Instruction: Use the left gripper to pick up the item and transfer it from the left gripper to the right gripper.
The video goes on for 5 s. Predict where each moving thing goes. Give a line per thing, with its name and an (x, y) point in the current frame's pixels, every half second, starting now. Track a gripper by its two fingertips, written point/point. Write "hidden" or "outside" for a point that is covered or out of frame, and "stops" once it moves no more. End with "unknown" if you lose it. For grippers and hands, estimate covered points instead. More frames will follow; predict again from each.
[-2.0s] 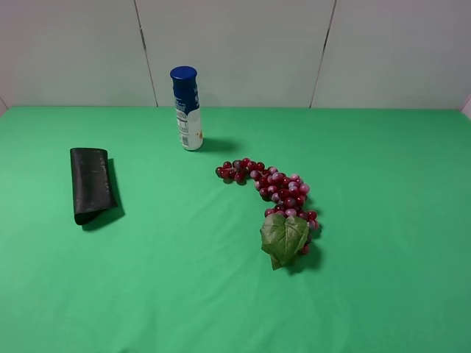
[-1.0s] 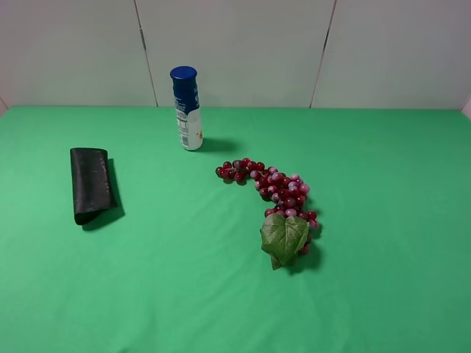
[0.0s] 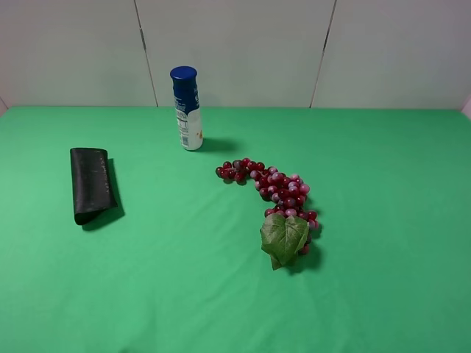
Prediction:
black leather glasses case: (92, 185) (92, 185) (92, 185) (92, 185) (92, 185) (92, 185) (91, 185) (91, 185) (89, 184) (78, 182) (67, 176)
left gripper: outside outside (0, 213)/(45, 185) (24, 213)/(87, 187) (57, 217)/(118, 196) (64, 220)/(123, 201) (68, 217)/(120, 202) (72, 213)/(115, 203) (72, 211)/(111, 203) (57, 208)/(99, 203) (44, 200)/(88, 200)

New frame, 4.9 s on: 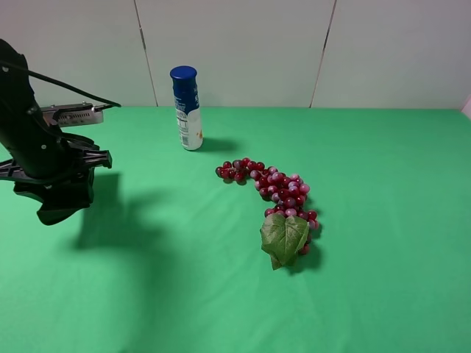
black leather glasses case: (68, 177) (60, 169) (62, 156) (102, 151) (153, 157) (194, 149) (224, 138) (251, 151) (278, 169) (281, 167) (280, 161)
left gripper: (46, 201)/(90, 201) (33, 190)/(76, 194) (32, 175)/(71, 183) (71, 168)/(96, 183) (123, 174)/(133, 194) (160, 166)/(165, 186) (180, 158)/(187, 177) (205, 168)/(211, 187) (231, 182)/(236, 201) (237, 181)/(243, 200) (239, 178)/(247, 197)
right gripper: outside outside outside outside outside (446, 178)/(470, 190) (396, 150)/(421, 159) (358, 141)/(385, 154) (324, 138)/(354, 156) (318, 141)/(338, 153) (317, 144)/(326, 150)

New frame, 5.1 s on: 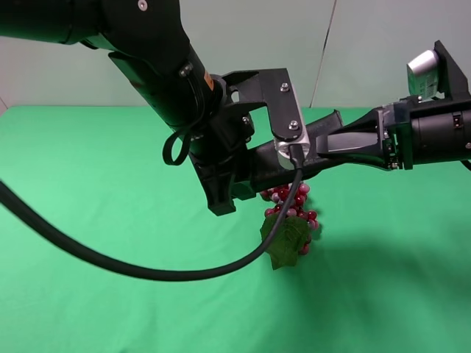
left gripper: (239, 178)/(247, 196) (239, 178)/(247, 196) (236, 163)/(252, 215) (174, 127)/(199, 193) (112, 91)/(146, 170) (28, 72)/(67, 161) outside outside outside outside outside

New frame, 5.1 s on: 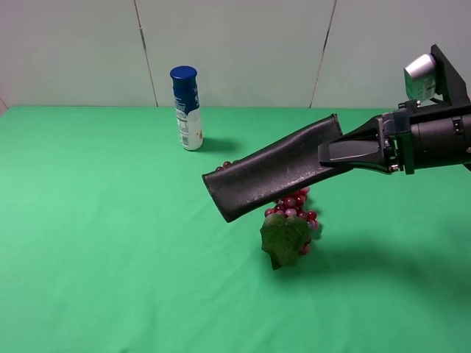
black leather glasses case: (276, 168) (276, 157) (285, 137) (320, 101) (360, 114) (360, 128) (358, 133) (359, 139) (362, 146) (364, 152) (365, 155)
right gripper: (319, 154)/(325, 157) (319, 143)/(325, 148) (324, 127)/(331, 132) (350, 95)/(359, 101) (382, 109)/(390, 113) (379, 122)/(388, 125) (375, 127)/(384, 131) (364, 131)/(392, 139) (359, 128)/(408, 142) (371, 120)/(421, 134) (381, 115)/(434, 129)

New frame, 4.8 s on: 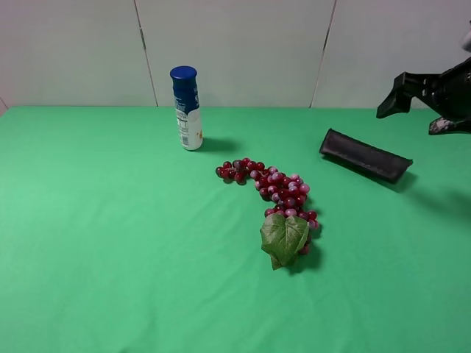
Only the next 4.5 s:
right gripper: (378, 115)/(429, 129) (387, 112)/(442, 126) (435, 88)/(465, 105) outside outside outside outside outside outside outside

